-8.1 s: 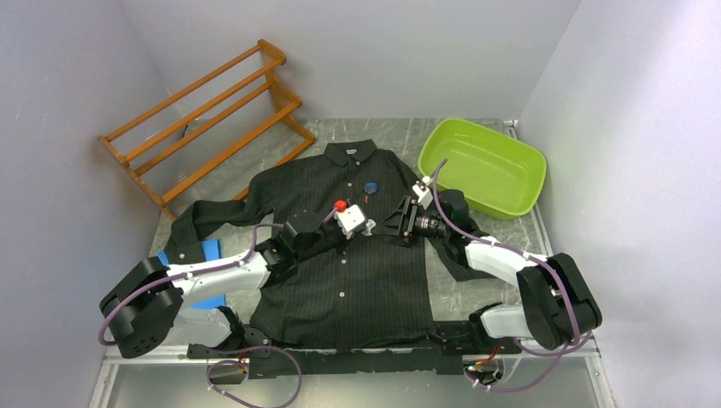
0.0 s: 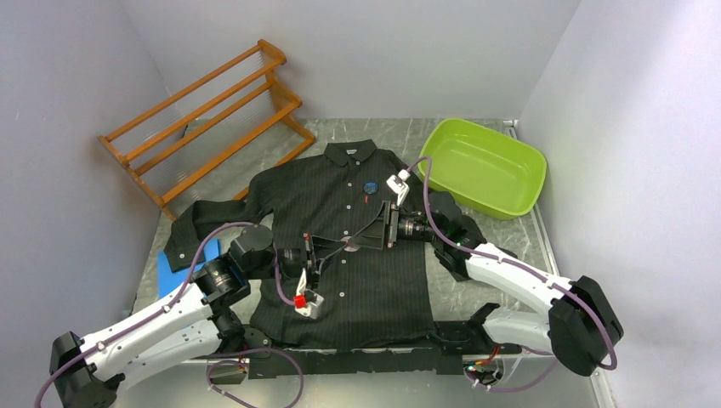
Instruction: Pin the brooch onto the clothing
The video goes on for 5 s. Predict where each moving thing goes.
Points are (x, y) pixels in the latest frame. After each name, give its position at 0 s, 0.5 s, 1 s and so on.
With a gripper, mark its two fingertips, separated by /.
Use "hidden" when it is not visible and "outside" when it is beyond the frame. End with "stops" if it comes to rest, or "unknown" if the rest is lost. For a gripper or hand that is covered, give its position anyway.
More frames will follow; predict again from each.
robot's left gripper: (346, 246)/(346, 246) (346, 246)/(345, 249) (327, 208)/(341, 245) (339, 217)/(360, 231) (361, 218)/(369, 222) (371, 212)/(372, 213) (367, 215)/(367, 215) (343, 240)/(343, 240) (338, 263)/(338, 263) stops
robot's right gripper: (348, 241)/(353, 240) (350, 238)/(351, 238) (364, 227)/(364, 227) (378, 213)/(378, 213) (381, 206)/(381, 205) (380, 207)/(380, 206) (376, 212)/(382, 205) (369, 237)/(377, 215) (356, 253)/(355, 243) (344, 262)/(344, 257) (344, 261)/(344, 261)

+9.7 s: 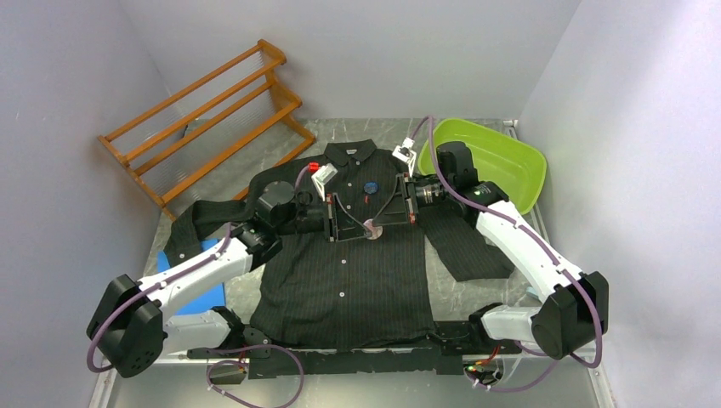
round pink brooch: (373, 229) (375, 225) (378, 222) (381, 218) (383, 215) (386, 211) (388, 208) (391, 204) (391, 199) (385, 197) (382, 198)
robot's left gripper: (371, 233)/(371, 233) (366, 230)/(366, 230) (366, 225)/(366, 225) (366, 225)/(366, 225) (366, 225)/(366, 225) (349, 227)/(361, 234) (317, 244)/(346, 245) (318, 255)/(345, 262) (300, 275)/(325, 280) (297, 277)/(323, 283) (333, 252)/(347, 257)
robot's right gripper: (372, 222)/(372, 222) (372, 216)/(375, 214) (366, 211)/(367, 211) (365, 213)/(366, 212) (367, 213)/(367, 213) (378, 204)/(378, 204) (393, 201)/(393, 201) (394, 196)/(394, 196) (392, 192)/(393, 192) (386, 190)/(387, 190) (382, 192)/(383, 192)

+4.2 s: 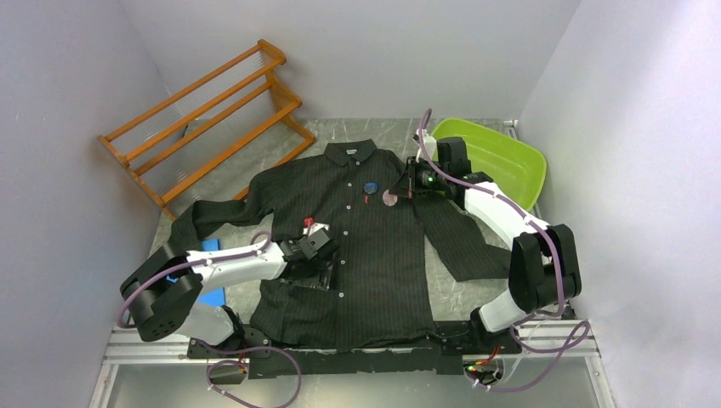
round pink brooch: (390, 197) (382, 196) (382, 199) (381, 198) (376, 201) (365, 209) (358, 216) (359, 220) (362, 217) (366, 212) (362, 209)
robot's left gripper: (297, 281)/(321, 286) (313, 258)/(338, 264) (336, 259)/(344, 261) (342, 262)/(344, 263) (343, 276)/(344, 277) (325, 267)/(352, 274) (313, 271)/(341, 273) (319, 272)/(347, 274) stops
robot's right gripper: (391, 191)/(392, 191) (383, 190)/(383, 190) (382, 193)/(383, 193) (383, 193)/(384, 193) (381, 192)/(381, 192) (366, 206)/(366, 206) (356, 211)/(356, 211) (356, 217)/(356, 217) (367, 214)/(368, 214) (368, 207)/(369, 207) (356, 207)/(356, 207)

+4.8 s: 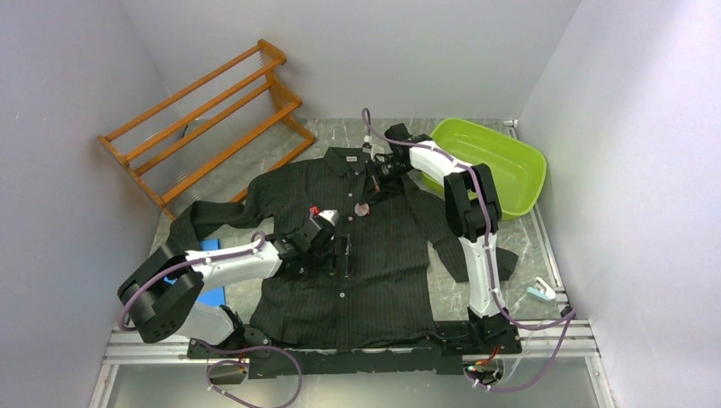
round pink brooch: (362, 208) (364, 211) (366, 214) (370, 208) (373, 199) (368, 204) (370, 200) (380, 188) (383, 187) (381, 197) (377, 205)
robot's left gripper: (324, 269)/(351, 271) (325, 268)/(352, 270) (326, 268)/(352, 269) (325, 267)/(351, 269) (316, 265)/(343, 269) (335, 226)/(353, 246) (346, 224)/(356, 249) (333, 221)/(350, 246) (324, 222)/(346, 241) (342, 217)/(356, 226) (362, 205)/(367, 208)
robot's right gripper: (360, 205)/(361, 205) (359, 210)/(359, 210) (366, 210)/(366, 211) (380, 203)/(380, 203) (380, 191)/(380, 191) (370, 200)/(371, 201) (369, 198)/(369, 198) (380, 179)/(380, 179) (385, 176)/(385, 176) (383, 171)/(383, 171) (378, 197)/(378, 197)

